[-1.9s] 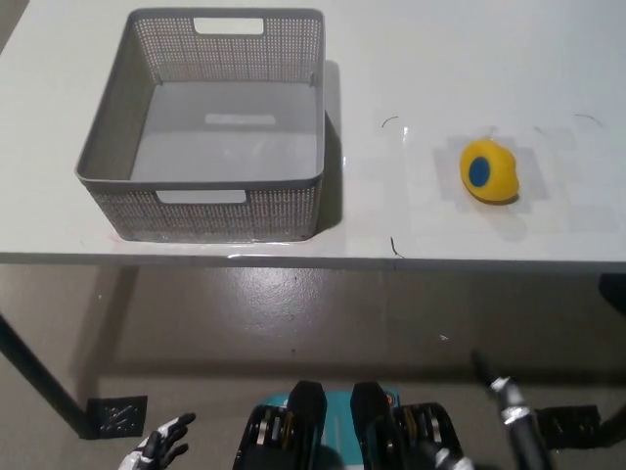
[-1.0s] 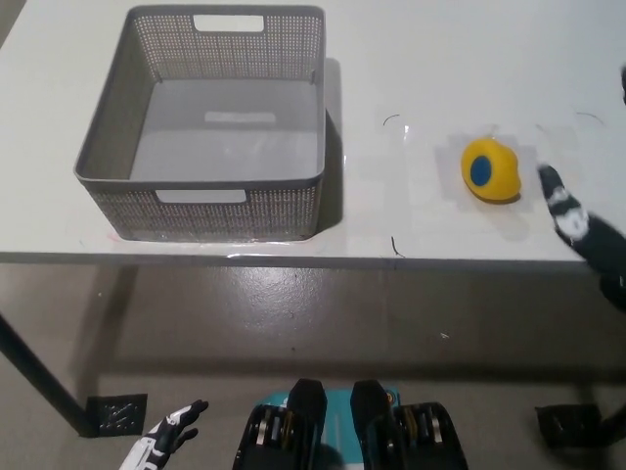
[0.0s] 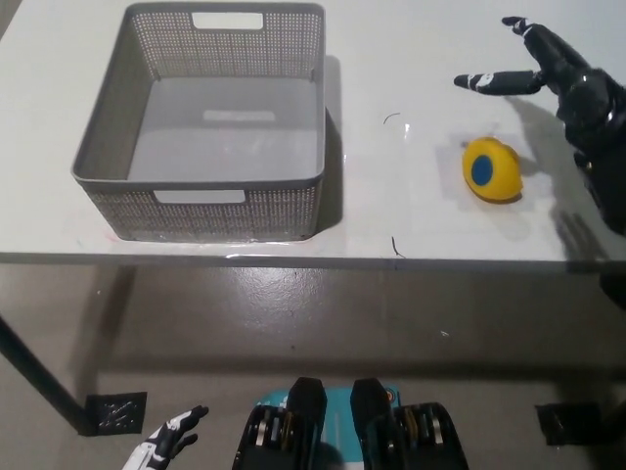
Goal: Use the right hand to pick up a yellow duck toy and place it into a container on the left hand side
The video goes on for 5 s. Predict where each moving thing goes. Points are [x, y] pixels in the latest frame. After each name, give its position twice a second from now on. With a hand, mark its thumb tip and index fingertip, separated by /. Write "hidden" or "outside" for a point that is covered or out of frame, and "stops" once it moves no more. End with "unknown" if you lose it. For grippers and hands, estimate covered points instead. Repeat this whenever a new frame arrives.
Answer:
yellow rubber duck: [491, 169] [491, 169] [491, 169] [491, 169] [491, 169] [491, 169] [491, 169] [491, 169] [491, 169] [510, 157] [519, 144]
left robot hand: [197, 437]/[206, 410] [194, 428]/[204, 400] [193, 429]/[204, 402] [192, 430]/[203, 403] [191, 426]/[202, 399] [191, 423]/[202, 397] [192, 416]/[202, 390] [193, 412]/[203, 386] [197, 399]/[207, 374] [198, 395]/[210, 371] [199, 388]/[211, 364]
right robot hand: [457, 81]/[504, 21] [433, 77]/[475, 22] [437, 119]/[474, 67] [438, 141]/[473, 93] [454, 150]/[488, 100] [466, 162]/[500, 114] [478, 170]/[506, 128] [475, 184]/[506, 143] [470, 183]/[504, 142] [490, 166]/[514, 126] [500, 151]/[522, 108]

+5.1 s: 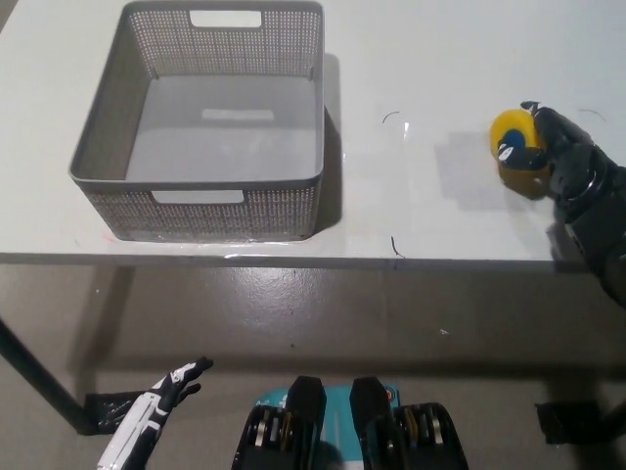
yellow rubber duck: [520, 141] [510, 83] [474, 0] hidden [206, 9] [188, 62] [155, 172] [171, 175] stops
left robot hand: [200, 387]/[211, 362] [199, 387]/[211, 363] [199, 389]/[210, 365] [201, 390]/[213, 366] [208, 393]/[224, 371] [209, 392]/[226, 372] [210, 392]/[228, 373] [210, 395]/[228, 375] [209, 399]/[228, 378] [205, 389]/[222, 367] [199, 375]/[211, 351]
right robot hand: [502, 149]/[523, 105] [492, 93]/[518, 60] [423, 4]/[451, 0] [295, 3]/[318, 0] [204, 16]/[229, 0] [188, 43]/[216, 0] [212, 57]/[236, 0] [295, 17]/[337, 0] [403, 47]/[452, 0] [454, 240]/[519, 135] [427, 359]/[475, 283]

